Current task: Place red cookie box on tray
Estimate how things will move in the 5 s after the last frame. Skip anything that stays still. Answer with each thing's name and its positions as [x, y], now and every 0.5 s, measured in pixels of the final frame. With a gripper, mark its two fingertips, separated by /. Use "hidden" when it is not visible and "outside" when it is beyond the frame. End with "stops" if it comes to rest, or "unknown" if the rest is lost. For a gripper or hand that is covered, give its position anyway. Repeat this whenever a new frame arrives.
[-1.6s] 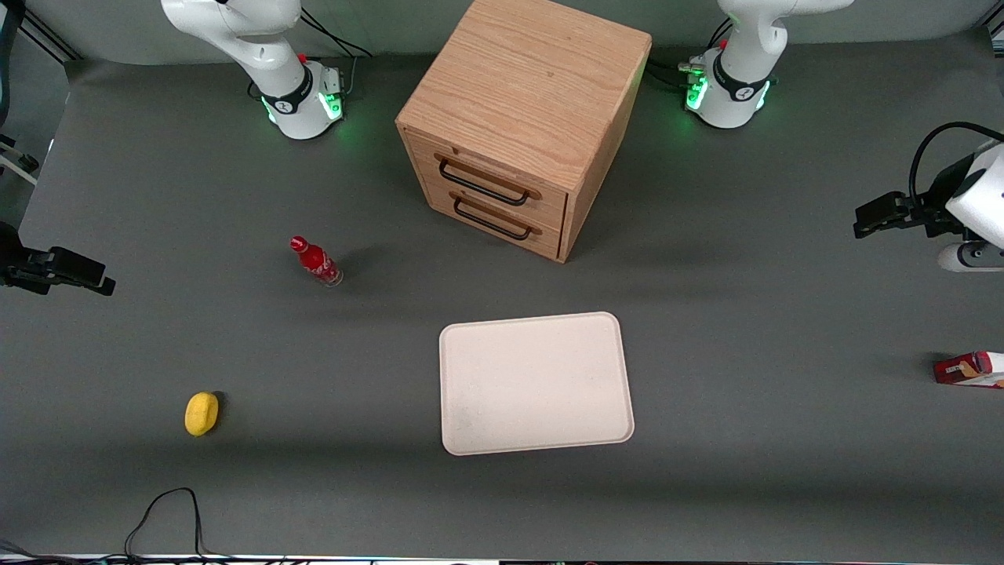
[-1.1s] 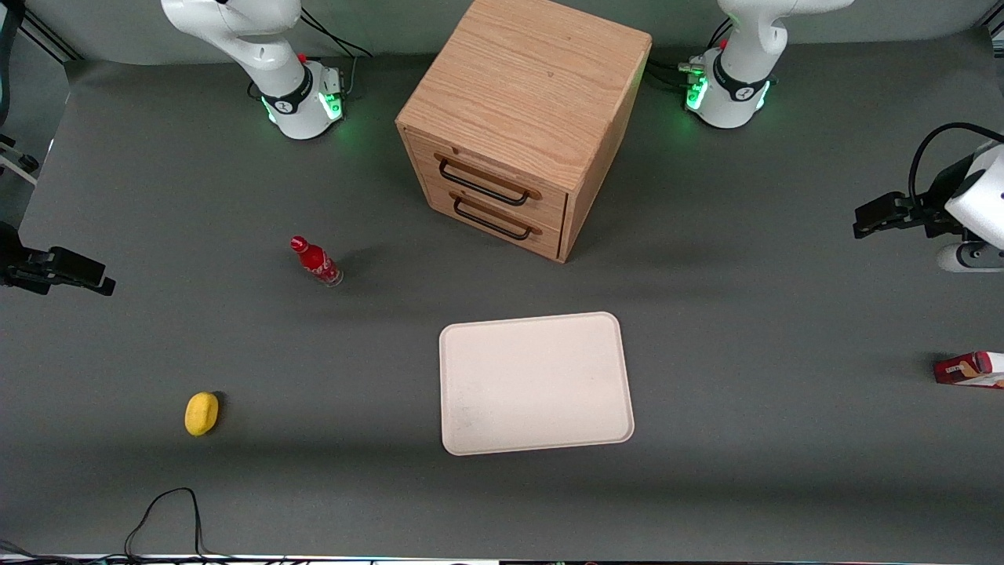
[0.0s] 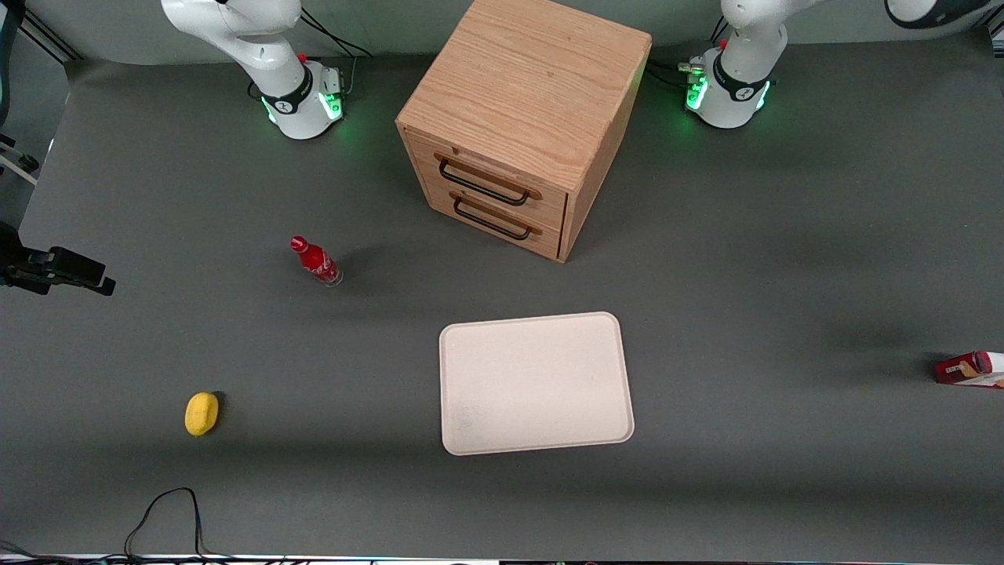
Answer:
red cookie box: [976, 370] [976, 370] [976, 370] [976, 370] [976, 370] [976, 370] [976, 370] [976, 371] [981, 369] [1001, 352] hidden

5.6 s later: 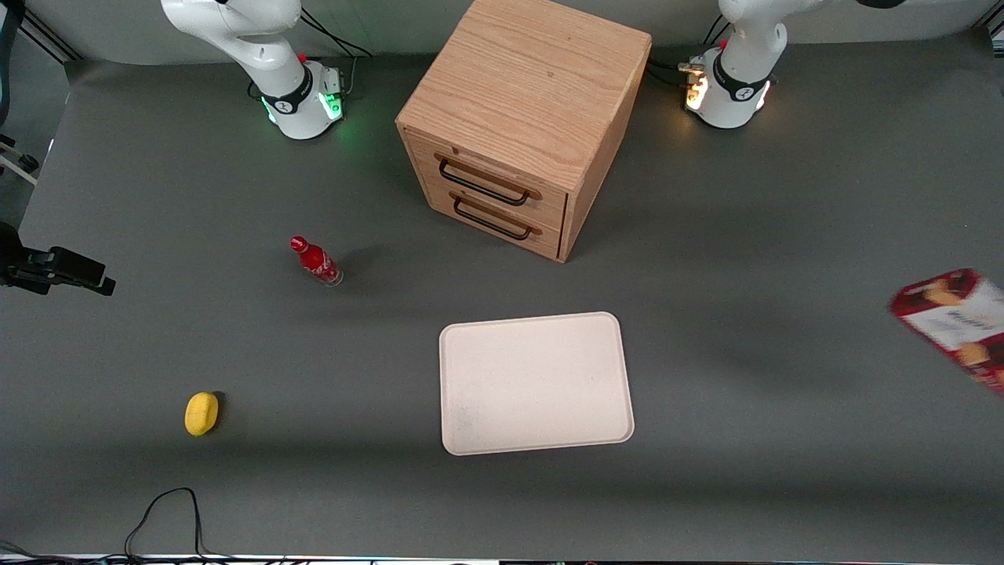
red cookie box: [962, 330] [802, 324] [676, 306] [628, 326] [620, 366] [613, 392] stops
gripper: outside [806, 334]/[808, 333] [662, 296]/[664, 296] [630, 311]/[632, 311] [612, 375]/[614, 375] [611, 392]/[613, 392] [610, 392]/[613, 392] [596, 396]/[630, 388] [617, 383]/[661, 356] [668, 309]/[719, 274] [770, 273]/[830, 248]

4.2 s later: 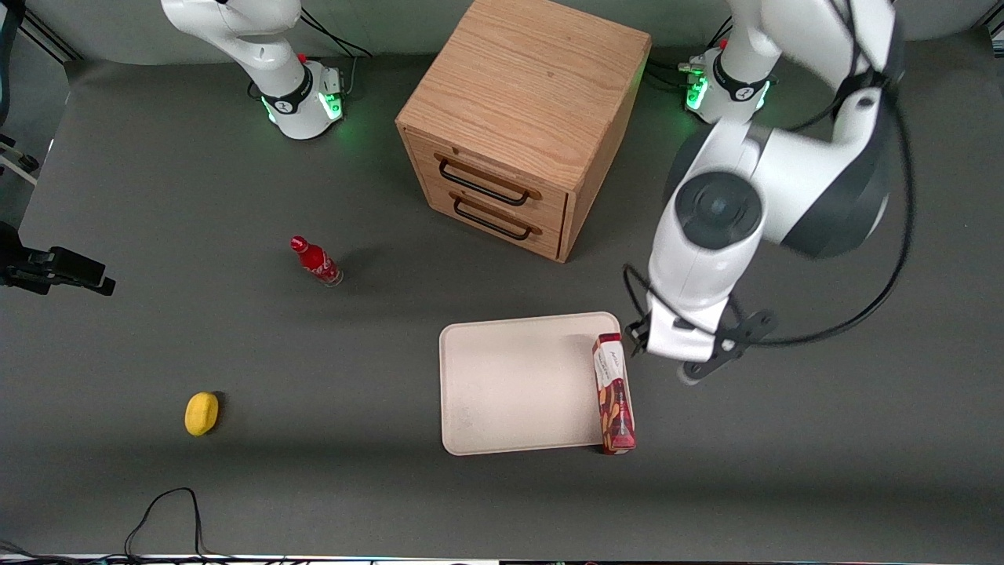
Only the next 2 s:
gripper: [640, 348]/[688, 316] [702, 295]/[757, 262] [815, 259]/[879, 242] [852, 267]/[918, 258] [861, 266]/[928, 260]

